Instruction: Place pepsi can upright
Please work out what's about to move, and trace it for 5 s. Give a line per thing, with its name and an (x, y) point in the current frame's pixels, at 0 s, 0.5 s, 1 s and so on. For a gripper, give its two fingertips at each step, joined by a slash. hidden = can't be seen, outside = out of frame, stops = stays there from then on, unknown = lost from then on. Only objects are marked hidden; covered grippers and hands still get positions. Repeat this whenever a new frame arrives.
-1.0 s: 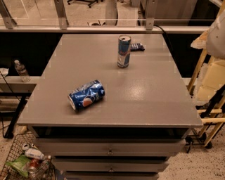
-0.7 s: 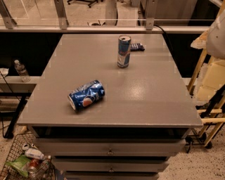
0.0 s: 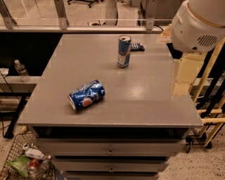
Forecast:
yellow two-finger gripper: (178, 98)/(157, 42) (171, 97)/(150, 40) (141, 91)/(114, 36) (115, 87)/(85, 38) (105, 93)/(80, 47) (95, 99)/(74, 56) (88, 104)/(71, 65) (87, 109)/(72, 71) (88, 114)/(73, 76) (88, 116)/(75, 79) (85, 112)/(79, 89)

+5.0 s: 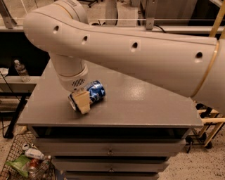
blue Pepsi can: (87, 95) (88, 93) (91, 86) (91, 81) (87, 78) (86, 77) (87, 78) (86, 82) (85, 83) (84, 83) (83, 83)
yellow two-finger gripper: (85, 112)/(79, 89) (86, 108)/(80, 88) (88, 101)/(81, 79) (85, 92)/(80, 71) (79, 86)/(77, 66) (76, 83)/(77, 65) (79, 82)/(82, 64) (78, 83)/(83, 67) (79, 84)/(83, 67) (77, 84)/(82, 67) (79, 89)/(80, 67)

